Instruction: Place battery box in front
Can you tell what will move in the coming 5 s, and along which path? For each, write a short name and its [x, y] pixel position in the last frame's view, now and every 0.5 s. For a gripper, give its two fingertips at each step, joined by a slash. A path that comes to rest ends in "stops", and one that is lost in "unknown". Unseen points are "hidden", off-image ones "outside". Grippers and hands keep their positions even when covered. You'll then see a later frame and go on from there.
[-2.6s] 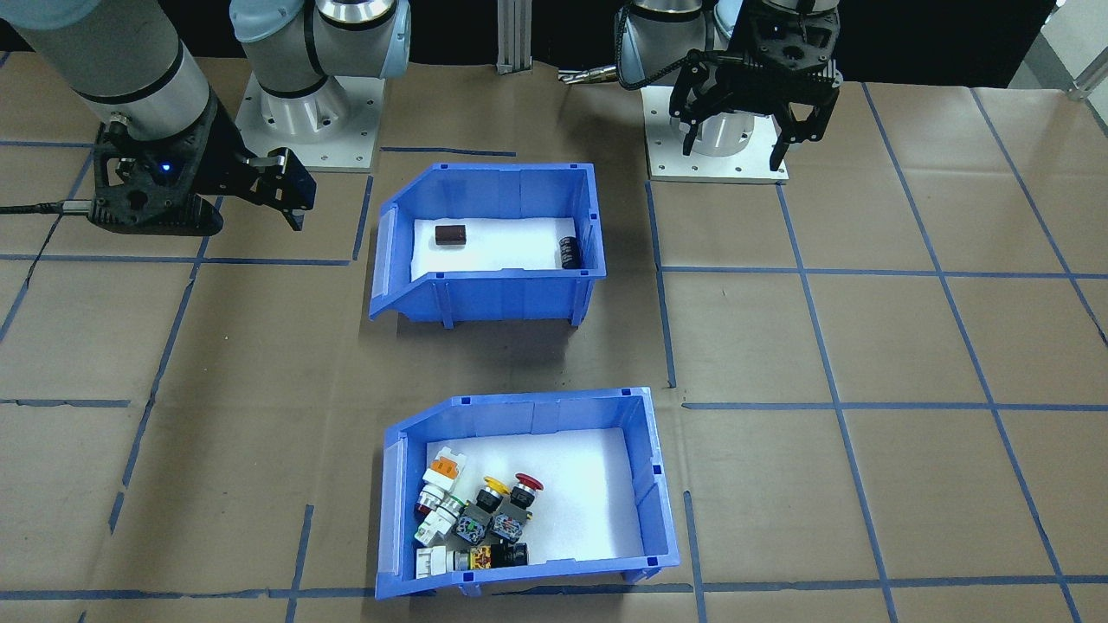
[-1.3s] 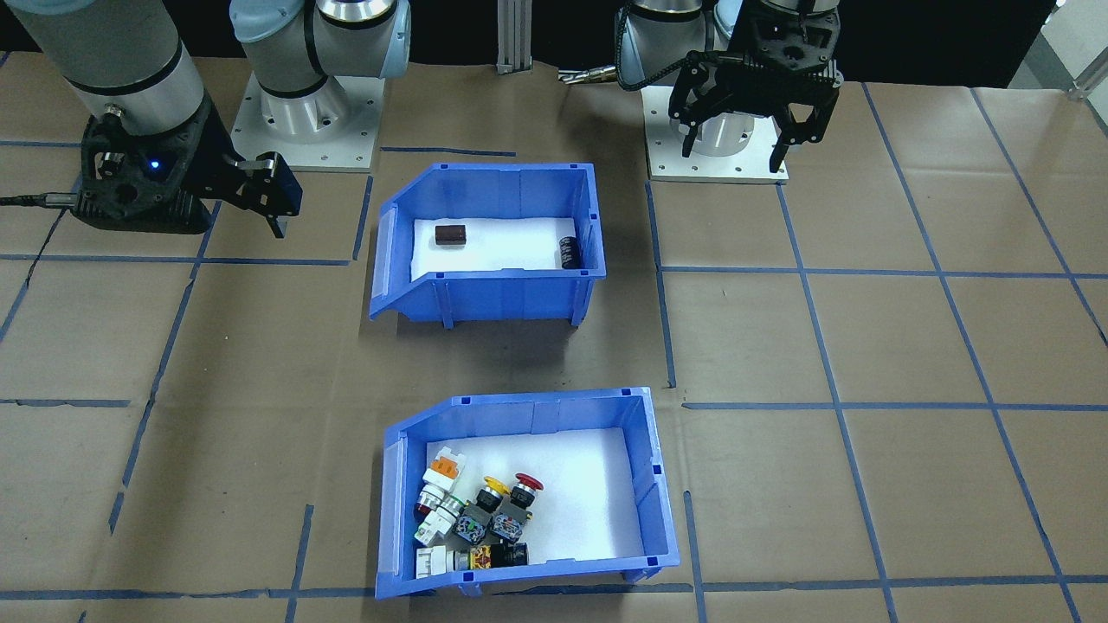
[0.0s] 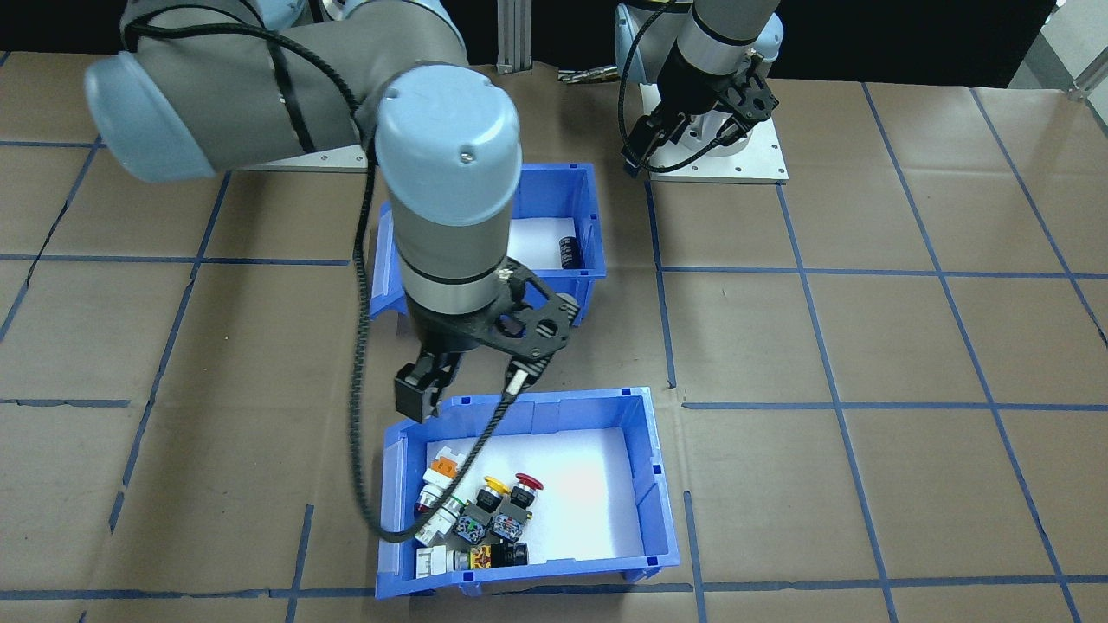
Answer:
blue bin with batteries: [490, 244] [490, 244] [490, 244] [490, 244] [490, 244] [490, 244] [493, 248] [525, 281] [570, 326] [582, 370] [549, 414]
blue bin with push buttons: [526, 491] [526, 492] [526, 493] [524, 495] [511, 509] [497, 522] [313, 549] [203, 499] [133, 417] [103, 364] [126, 348]
left gripper: [415, 421]/[448, 381] [466, 434]/[488, 396] [516, 447]/[528, 412] [557, 459]/[561, 428] [544, 462]/[546, 440] [532, 465]/[532, 453] [334, 499]/[338, 488] [199, 444]/[204, 433] [102, 351]/[107, 341] [60, 292]/[65, 284] [93, 279]/[97, 271]
right gripper: [630, 175]/[701, 152] [597, 168]/[645, 146] [565, 161]/[588, 140] [535, 158]/[538, 138] [523, 177]/[525, 161] [511, 195]/[513, 184] [509, 199]/[509, 190] [542, 228]/[542, 220] [588, 269]/[588, 260] [603, 311]/[603, 302] [577, 353]/[577, 343]

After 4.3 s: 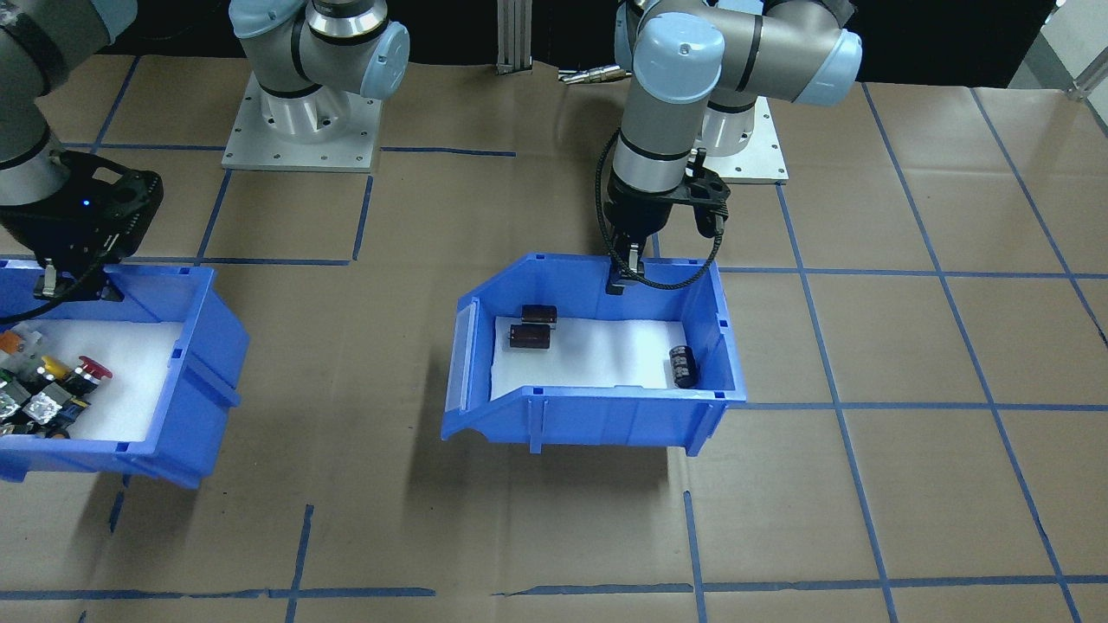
blue bin with batteries: [596, 351] [563, 395] [530, 439] [502, 476] stops
blue bin with push buttons: [94, 370] [116, 355] [138, 339] [158, 325] [163, 322] [179, 302] [241, 286] [311, 270] [363, 265] [400, 269] [438, 272]
left gripper: [47, 298]/[52, 289] [79, 285]/[83, 276] [111, 272]/[115, 264] [139, 261]/[143, 252] [144, 258]/[147, 249] [166, 240]/[170, 231] [243, 226]/[246, 217] [329, 213]/[331, 205] [387, 210]/[388, 201] [425, 214]/[426, 206] [463, 219]/[464, 210]
right gripper: [615, 292]/[615, 284] [588, 335]/[588, 326] [561, 377]/[561, 367] [538, 414]/[538, 404] [533, 421]/[533, 410] [535, 421]/[536, 403] [595, 371]/[630, 357] [666, 314]/[739, 306] [698, 284]/[790, 283] [703, 275]/[796, 282] [707, 266]/[803, 281]

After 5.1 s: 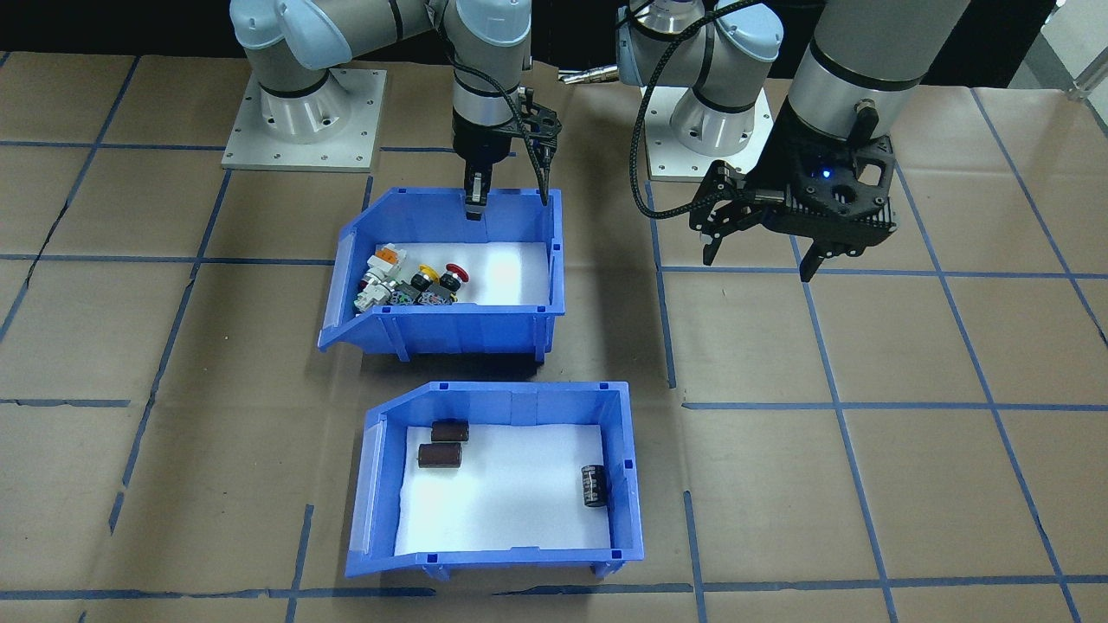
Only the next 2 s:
left gripper: [474, 220]/[474, 211] [446, 231]/[459, 207] [418, 242]/[444, 204] [325, 259]/[385, 225] [206, 277]/[308, 256]

